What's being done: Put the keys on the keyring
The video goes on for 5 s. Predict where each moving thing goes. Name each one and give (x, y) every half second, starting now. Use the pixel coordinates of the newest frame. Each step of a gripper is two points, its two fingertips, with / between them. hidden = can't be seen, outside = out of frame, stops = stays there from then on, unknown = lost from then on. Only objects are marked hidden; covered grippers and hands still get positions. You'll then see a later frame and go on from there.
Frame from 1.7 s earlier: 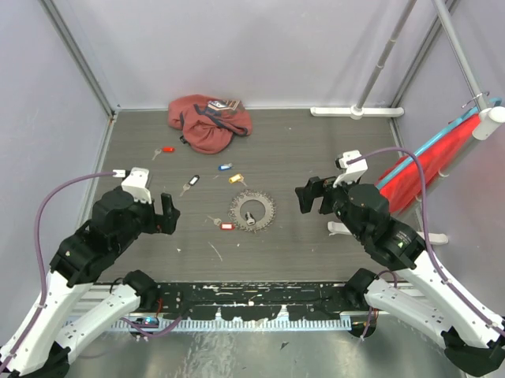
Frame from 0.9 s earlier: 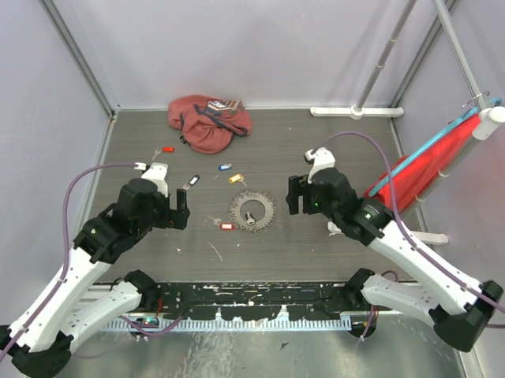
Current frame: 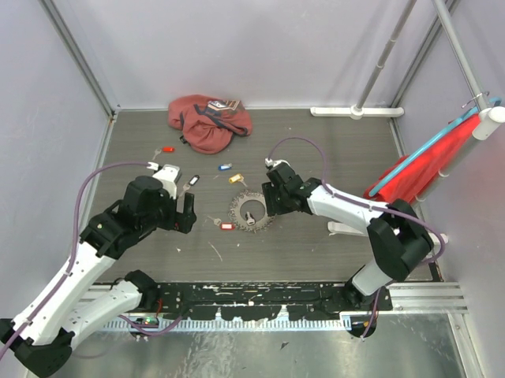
metal keyring disc with small rings: (252, 210) (252, 210) (252, 210) (254, 210) (262, 205) (268, 199) (260, 201) (262, 208) (261, 220) (259, 227) (257, 227)
robot's left gripper: (168, 209)/(195, 216) (170, 209)/(196, 216) (171, 210)/(196, 216) (171, 209)/(196, 216) (170, 209)/(196, 216) (172, 204)/(197, 213) (186, 193)/(209, 205) (207, 182)/(222, 202) (219, 182)/(224, 209) (238, 191)/(237, 208) (246, 205)/(244, 215)
robot's right gripper: (269, 212)/(281, 209) (269, 204)/(280, 201) (265, 197)/(273, 195) (269, 196)/(270, 196) (273, 187)/(273, 187) (271, 187)/(271, 187) (266, 187)/(266, 187) (266, 193)/(266, 193) (264, 205)/(264, 205) (263, 213)/(263, 213) (260, 211)/(260, 211)

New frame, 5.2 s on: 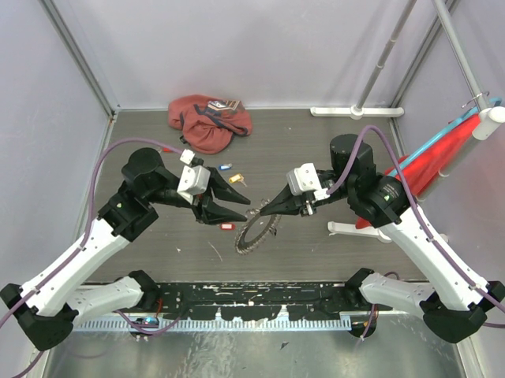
robot's left gripper: (250, 204)/(247, 218) (253, 205)/(251, 215) (251, 205)/(250, 217) (246, 218)/(245, 223) (248, 200)/(247, 212) (258, 202)/(257, 212) (260, 206)/(259, 211) (259, 209)/(259, 209) (256, 205)/(256, 205) (248, 201)/(248, 201) (239, 191)/(239, 191)
robot's right gripper: (261, 212)/(261, 212) (261, 213)/(261, 213) (261, 211)/(261, 211) (262, 206)/(262, 206) (263, 211)/(263, 211) (263, 213)/(263, 213) (263, 213)/(263, 213) (267, 215)/(265, 209) (272, 218)/(272, 190) (274, 193)/(289, 171) (269, 197)/(283, 178)

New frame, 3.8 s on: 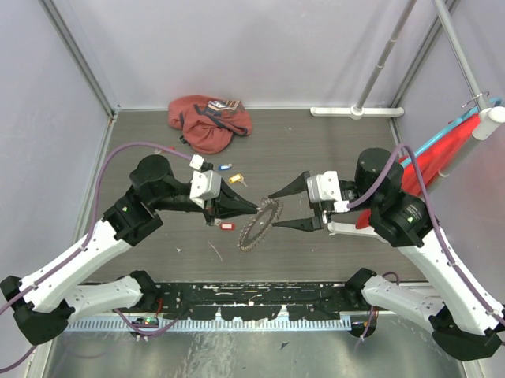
metal keyring disc with small rings: (260, 224) (260, 225) (260, 226) (259, 227) (259, 227) (259, 228) (258, 229) (258, 230) stops
robot's left gripper: (257, 209)/(257, 209) (250, 200)/(250, 200) (241, 193)/(241, 193) (238, 195)/(238, 195) (241, 198)/(241, 198) (244, 202)/(244, 202) (245, 203)/(245, 203) (246, 204)/(246, 204) (246, 206)/(246, 206) (233, 203)/(234, 209) (245, 218)/(245, 218)
robot's right gripper: (273, 222)/(269, 197) (276, 198)/(288, 175) (268, 197)/(281, 178) (272, 190)/(288, 173) (265, 199)/(269, 188) (258, 215)/(258, 205) (253, 211)/(254, 200) (250, 209)/(251, 200) (248, 205)/(248, 205) (254, 208)/(254, 208) (257, 211)/(257, 211)

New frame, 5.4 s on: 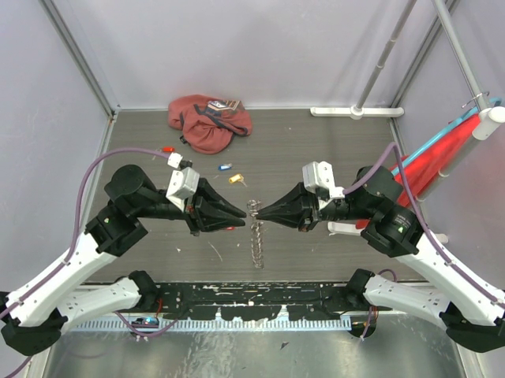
robot's right gripper: (257, 214)/(257, 214) (255, 217)/(255, 217) (253, 218)/(253, 218) (253, 218)/(253, 218) (254, 217)/(254, 217) (255, 217)/(255, 217) (256, 217)/(256, 217) (265, 224)/(264, 212) (264, 219)/(263, 202) (262, 223)/(261, 208) (259, 222)/(258, 210)

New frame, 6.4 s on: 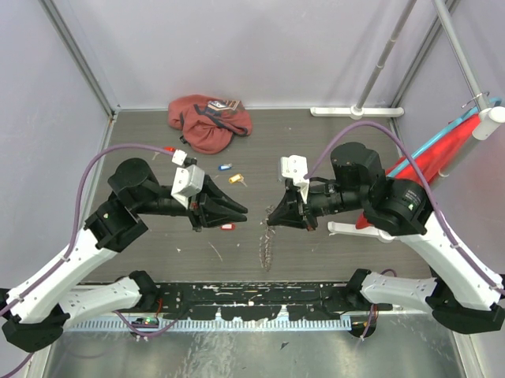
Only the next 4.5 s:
metal keyring disc with small rings: (267, 239) (267, 237) (267, 236) (267, 235) (267, 234) (268, 233) (268, 231) stops
robot's left gripper: (248, 212)/(247, 217) (245, 211)/(245, 216) (240, 211)/(240, 216) (239, 211)/(239, 215) (238, 213)/(238, 217) (236, 214)/(235, 218) (234, 212)/(234, 218) (232, 207)/(232, 215) (245, 207)/(246, 218) (256, 203)/(257, 216)
robot's right gripper: (268, 221)/(268, 221) (271, 211)/(271, 211) (265, 212)/(265, 212) (258, 228)/(258, 228) (262, 229)/(262, 229) (266, 228)/(266, 228) (262, 221)/(262, 221) (260, 210)/(260, 210) (266, 204)/(266, 204) (270, 214)/(270, 214)

